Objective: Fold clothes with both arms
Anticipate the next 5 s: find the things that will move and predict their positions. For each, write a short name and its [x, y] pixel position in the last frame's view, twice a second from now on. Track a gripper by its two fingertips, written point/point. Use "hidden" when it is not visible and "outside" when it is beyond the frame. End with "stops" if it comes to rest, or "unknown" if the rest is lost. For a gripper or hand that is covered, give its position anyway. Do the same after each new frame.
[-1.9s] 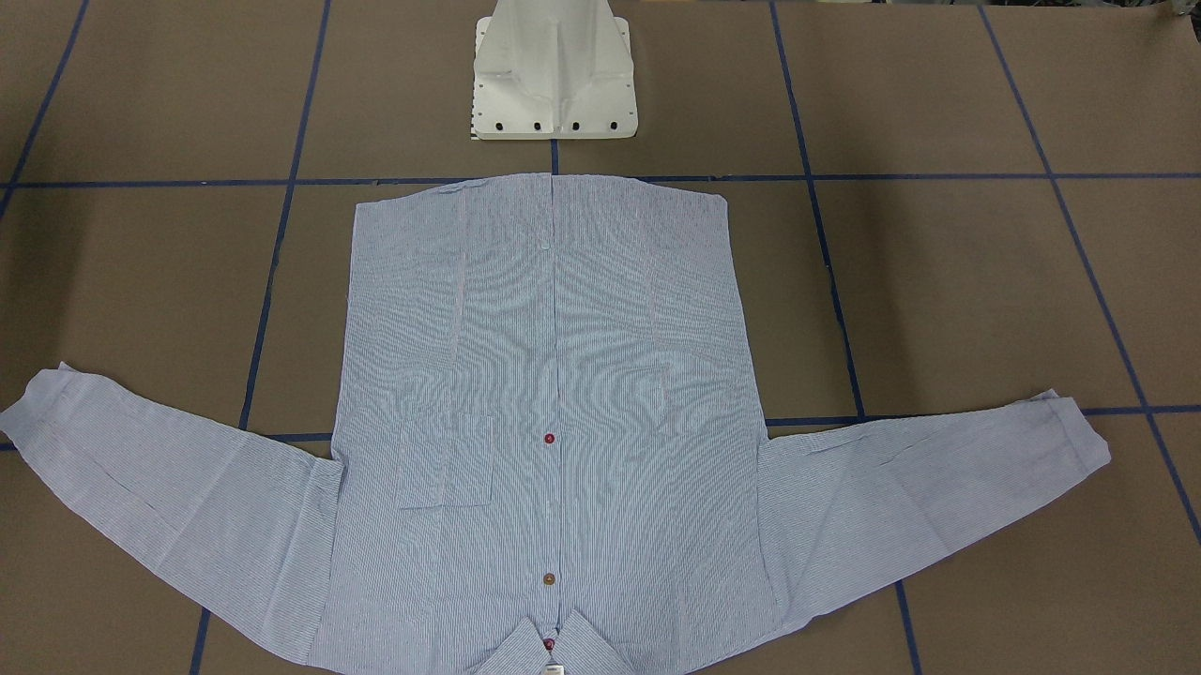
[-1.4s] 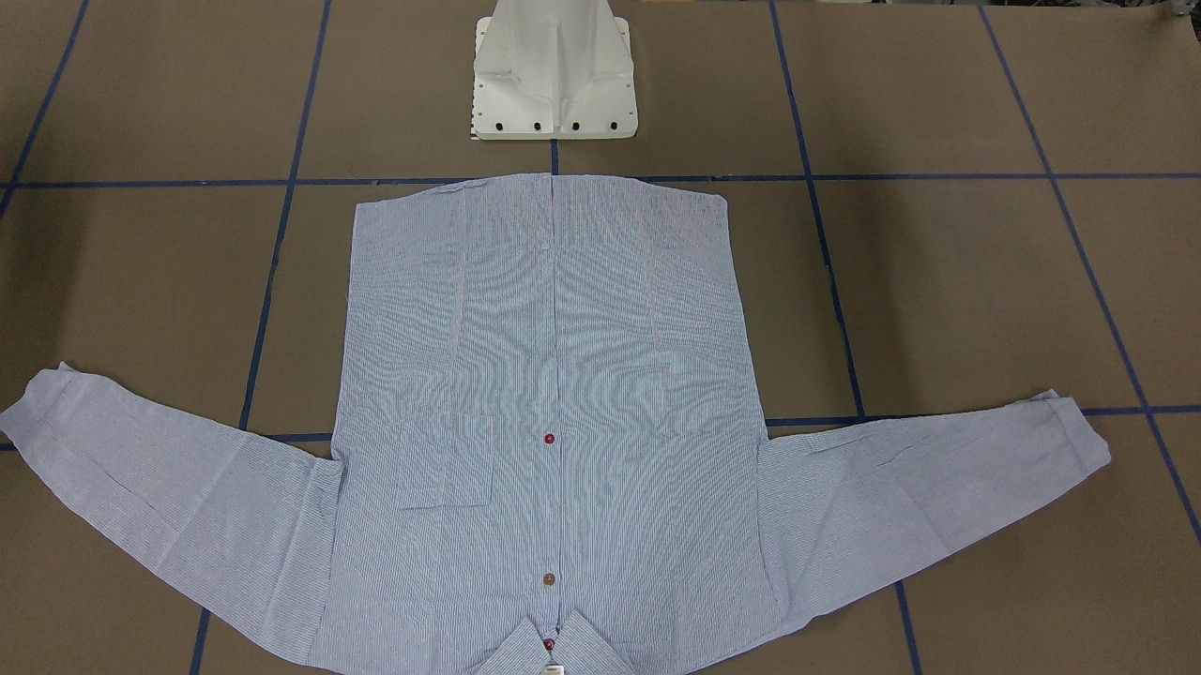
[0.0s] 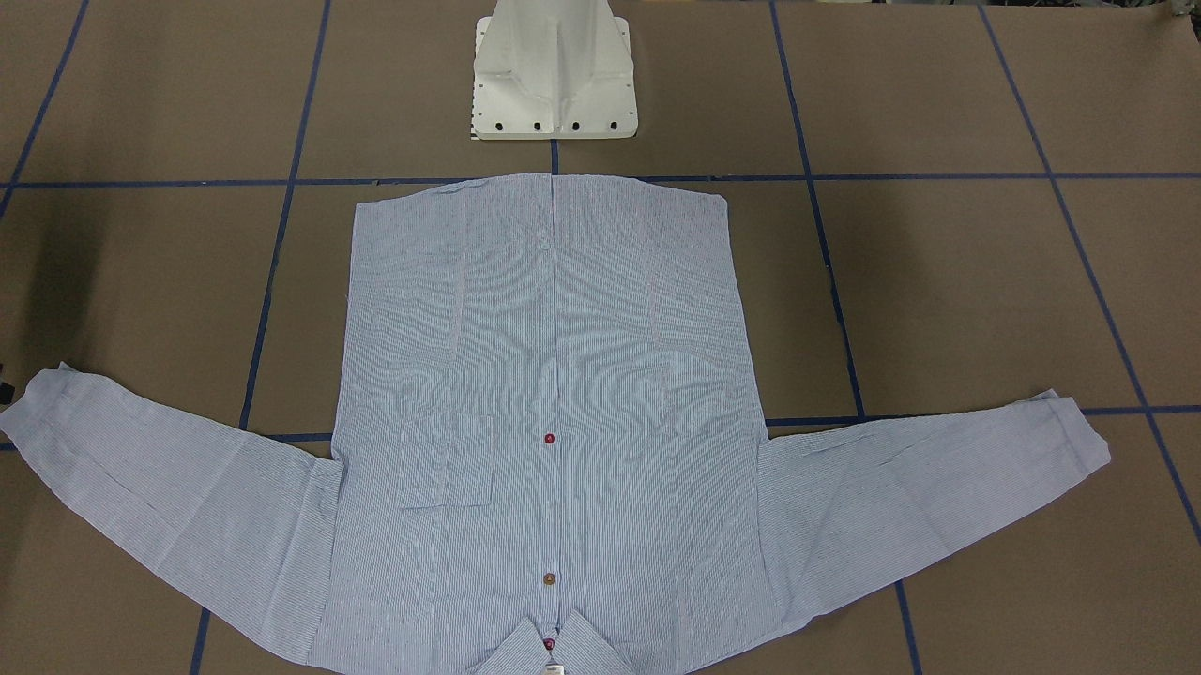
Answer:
light blue striped shirt: [550, 446] [550, 446] [550, 446] [550, 446] [550, 446] [550, 446] [550, 446] [550, 446] [553, 446] [565, 446] [583, 445]
robot's right gripper: [8, 397]/outside [53, 396]/outside [66, 386]/outside [62, 387]/[14, 391] [60, 390]/[25, 393] [49, 393]/[45, 393] [52, 392]/[50, 392] [50, 387]/[49, 387] [61, 395]/[59, 395] [247, 428]/[245, 429] [423, 468]/[421, 469]

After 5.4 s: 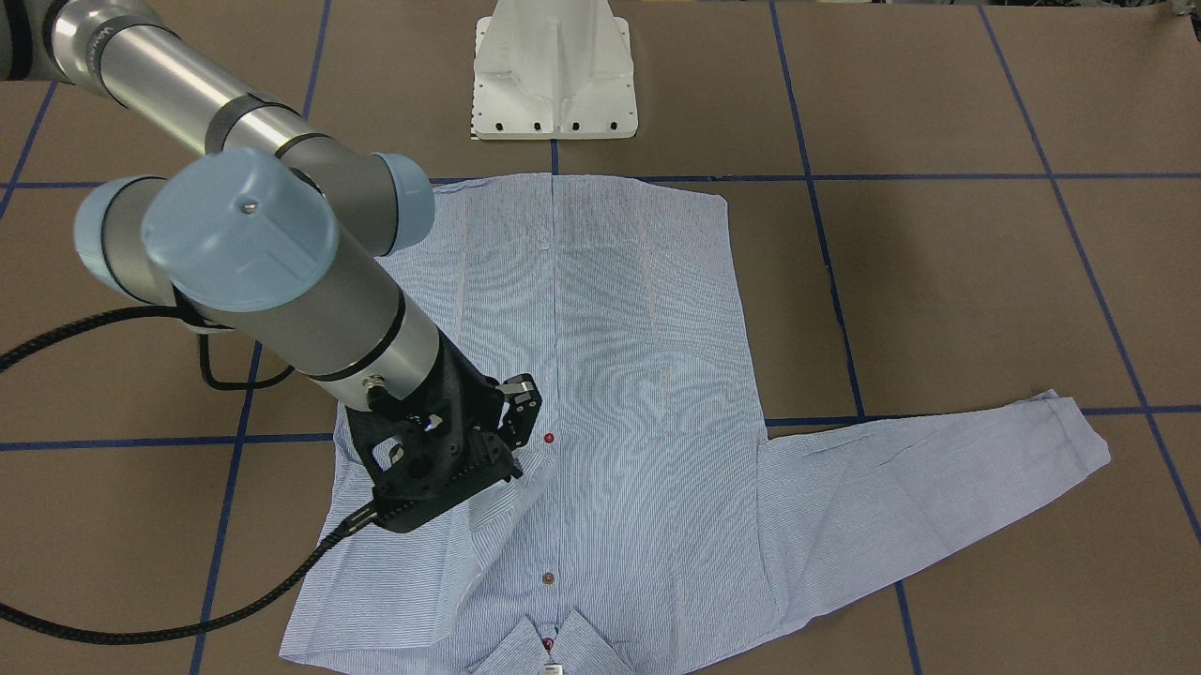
robot's right gripper: [511, 471]/[509, 472] [591, 488]/[589, 489] [638, 480]/[633, 483] [674, 469]/[626, 496] [656, 488]/[589, 519] [641, 525]/[567, 541] [628, 531]/[555, 535] [623, 529]/[559, 532] [607, 534]/[578, 536] [614, 534]/[603, 535] [658, 526]/[652, 527]

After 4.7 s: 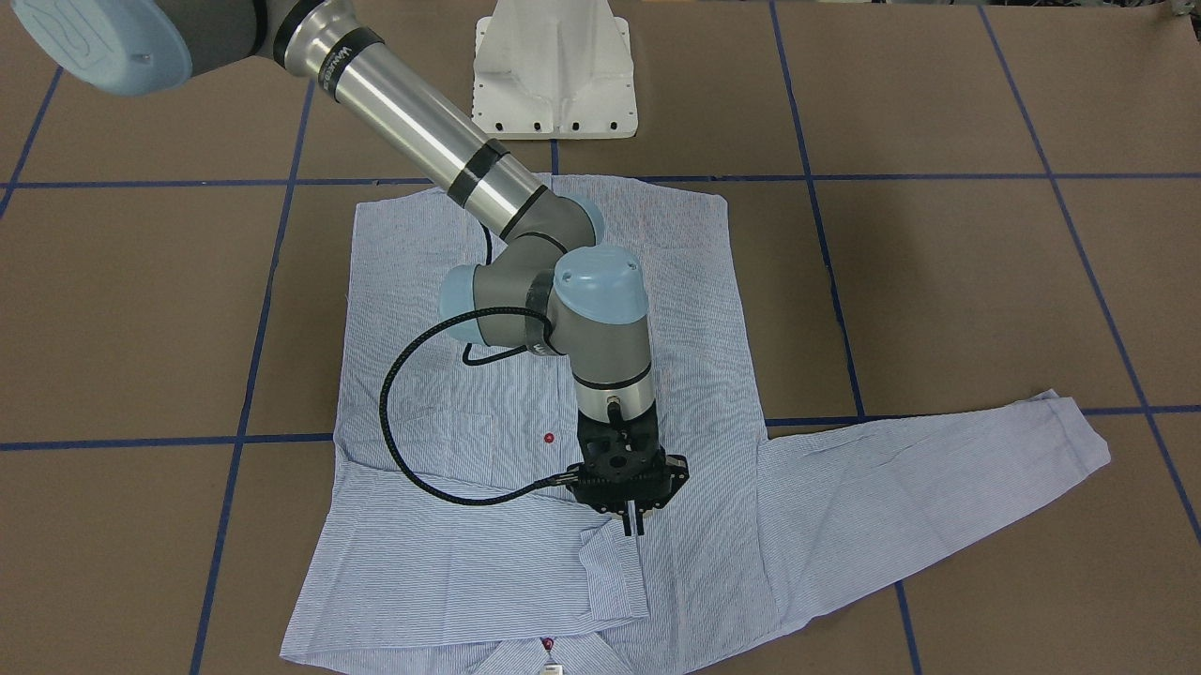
light blue striped shirt: [599, 444] [599, 444] [599, 444] [599, 444] [599, 444] [599, 444] [598, 444] [597, 444] [597, 444] [579, 441] [561, 438]
robot's left gripper: outside outside outside/[1176, 368] [1158, 389]/[1101, 401] [1126, 433]/[1078, 445] [1109, 436]/[1070, 445] [1084, 441]/[1082, 442] [1066, 448]/[1065, 448] [1050, 464]/[1049, 465] [886, 470]/[886, 470] [682, 458]/[681, 458]
robot's right gripper: [637, 531]/[627, 532] [668, 525]/[658, 526] [661, 486]/[597, 489] [595, 442]/[505, 442] [541, 425]/[452, 427] [539, 425]/[450, 428] [538, 425]/[450, 428] [486, 413]/[400, 417] [372, 353]/[287, 356] [252, 310]/[163, 316] [170, 308]/[77, 317]

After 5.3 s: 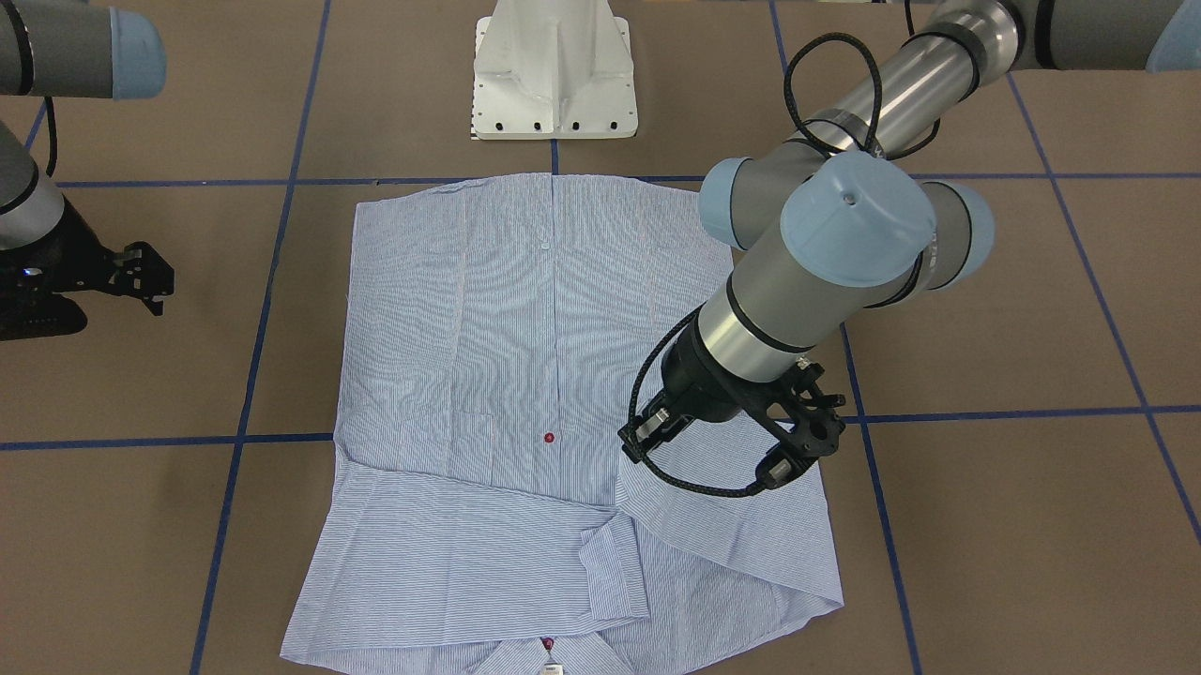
robot's left gripper: [634, 457]/[633, 457] [579, 448]/[578, 448] [532, 434]/[532, 434] [511, 452]/[510, 453] [463, 427]/[463, 427] [421, 408]/[419, 409] [423, 392]/[379, 405] [483, 445]/[420, 466] [633, 576]/[569, 605] [736, 636]/[677, 671] [796, 640]/[743, 672]
robot's right gripper: [158, 309]/[65, 318] [156, 314]/[62, 322] [154, 316]/[61, 324] [153, 319]/[61, 326] [155, 318]/[63, 326] [157, 318]/[64, 326] [160, 319]/[68, 328] [176, 320]/[85, 333] [201, 323]/[112, 336] [212, 318]/[124, 328] [217, 316]/[129, 327]

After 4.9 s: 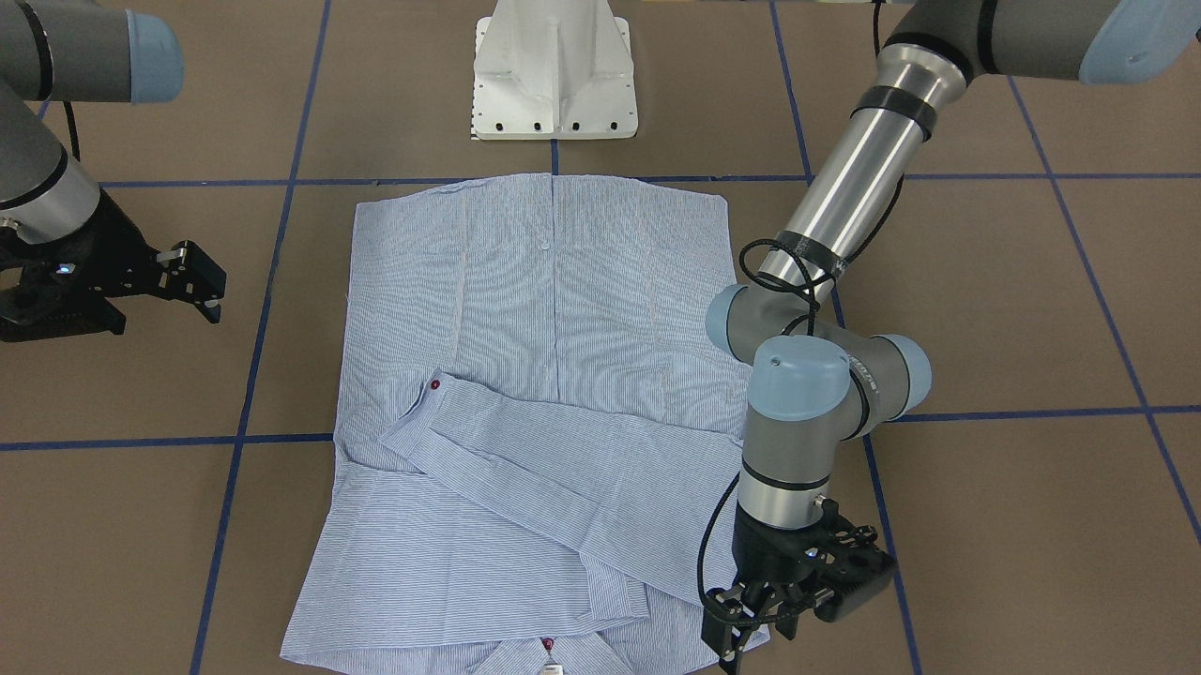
light blue striped shirt: [540, 435] [540, 435] [540, 435] [543, 436] [549, 439] [558, 443] stops
robot's left gripper: [783, 640]/[730, 673] [800, 633]/[747, 657] [781, 618]/[731, 635] [776, 621]/[744, 632] [784, 636]/[783, 636] [819, 640]/[819, 640] [832, 641]/[819, 646] [866, 592]/[804, 610] [865, 456]/[792, 458] [854, 319]/[788, 313] [828, 294]/[767, 289]
robot's right gripper: [216, 316]/[128, 327] [219, 317]/[131, 327] [219, 318]/[132, 329] [218, 318]/[131, 329] [217, 319]/[129, 329] [216, 319]/[129, 329] [214, 317]/[127, 327] [257, 280]/[175, 290] [340, 248]/[271, 258] [368, 235]/[305, 243] [389, 223]/[329, 231]

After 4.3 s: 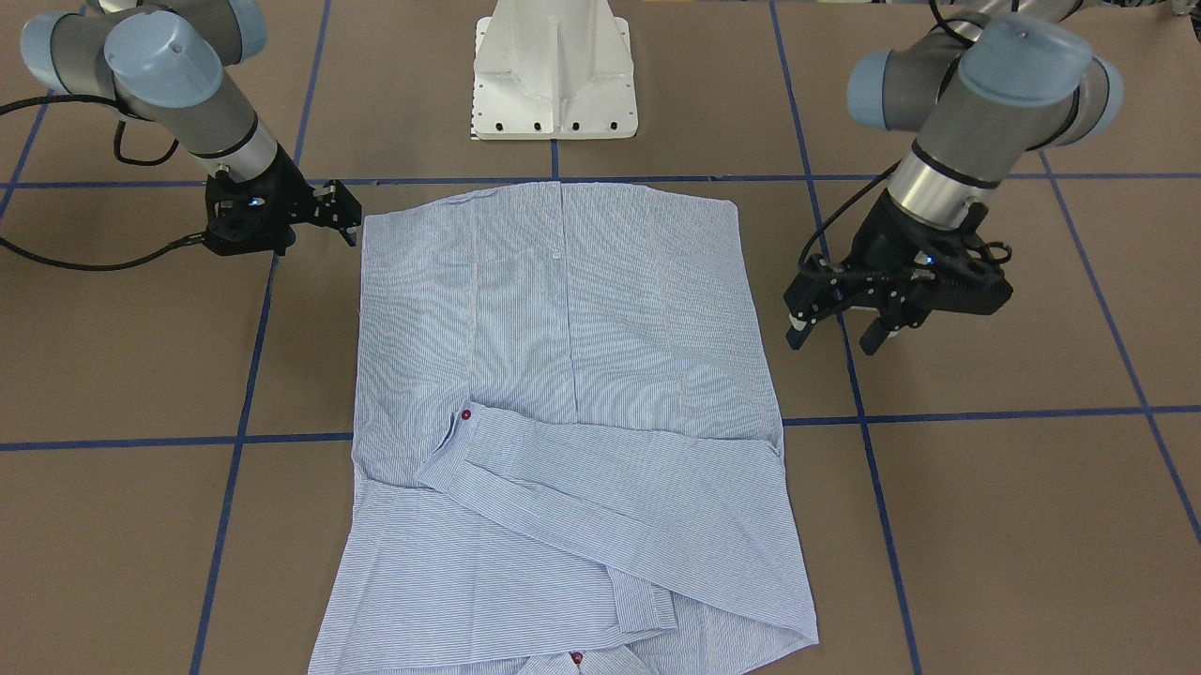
robot's left gripper: [862, 356]/[793, 350] [834, 298]/[772, 292] [825, 293]/[766, 288] [826, 294]/[767, 290] [827, 296]/[769, 292] [826, 296]/[768, 292] [826, 296]/[768, 292] [826, 296]/[768, 292] [825, 296]/[767, 293] [826, 296]/[768, 293] [788, 275]/[734, 273]
robot's right gripper: [352, 242]/[287, 251] [385, 225]/[325, 233] [392, 220]/[337, 228] [391, 218]/[354, 223] [387, 218]/[362, 222] [376, 220]/[369, 221] [381, 218]/[358, 221] [380, 219]/[354, 222] [375, 220]/[360, 222] [369, 220]/[368, 220] [376, 210]/[374, 211]

